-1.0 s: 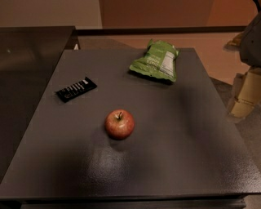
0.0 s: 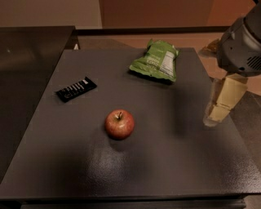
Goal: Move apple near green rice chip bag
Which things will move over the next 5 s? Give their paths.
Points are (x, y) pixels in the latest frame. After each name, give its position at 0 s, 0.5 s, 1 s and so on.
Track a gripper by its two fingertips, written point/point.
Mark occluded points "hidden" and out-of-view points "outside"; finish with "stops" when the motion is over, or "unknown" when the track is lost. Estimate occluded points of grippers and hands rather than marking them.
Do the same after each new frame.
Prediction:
red apple: (119, 125) (119, 125) (119, 125) (119, 125) (119, 125) (120, 124) (121, 121) (132, 110) (151, 91) (163, 78) (164, 75)
robot gripper: (209, 123)/(199, 53) (183, 132)/(173, 64) (158, 141)/(147, 75) (145, 147)/(133, 82) (131, 152)/(119, 89) (126, 147)/(117, 101) (122, 137)/(117, 107) (132, 125)/(129, 96) (149, 107)/(149, 79) (159, 93)/(161, 68) (159, 89)/(163, 66)

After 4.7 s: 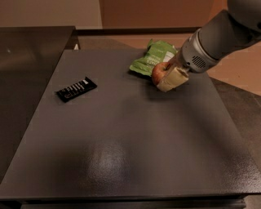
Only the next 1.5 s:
red apple: (164, 74) (163, 75) (163, 79) (163, 84)
robot gripper: (160, 89)/(163, 65) (159, 88)/(162, 66) (158, 92)/(162, 71) (157, 96)/(162, 76)

